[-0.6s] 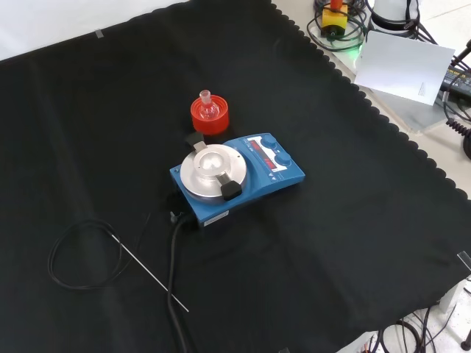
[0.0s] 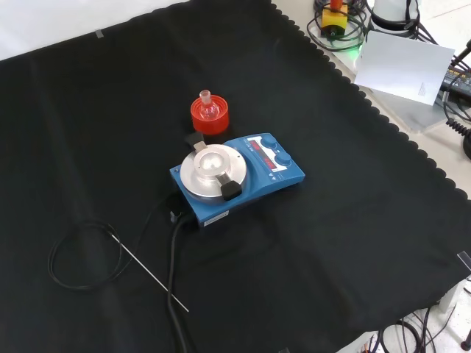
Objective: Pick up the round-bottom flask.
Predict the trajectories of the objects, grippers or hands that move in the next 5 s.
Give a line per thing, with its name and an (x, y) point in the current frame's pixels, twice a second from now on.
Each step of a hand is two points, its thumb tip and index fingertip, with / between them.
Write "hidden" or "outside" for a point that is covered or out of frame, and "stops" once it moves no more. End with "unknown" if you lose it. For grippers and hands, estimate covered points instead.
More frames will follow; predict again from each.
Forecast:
white robot hand: outside outside outside outside outside (219, 78)/(180, 74) (225, 89)/(186, 86) (227, 95)/(189, 91) (223, 98)/(188, 94) (220, 101)/(190, 98) (218, 101)/(192, 97)

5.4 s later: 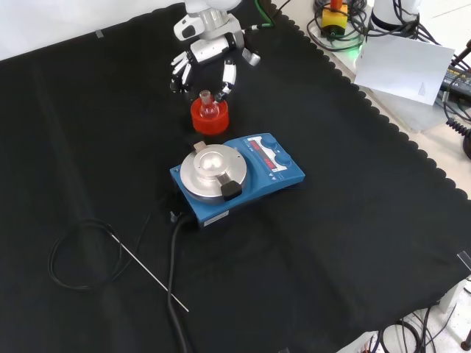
white robot hand: (217, 100)/(191, 98) (216, 101)/(193, 98) (215, 97)/(194, 94) (213, 92)/(196, 89) (215, 94)/(191, 90) (216, 106)/(185, 104) (214, 114)/(183, 112) (213, 117)/(184, 115) (212, 118)/(186, 116) (212, 117)/(188, 116) (217, 112)/(193, 110)

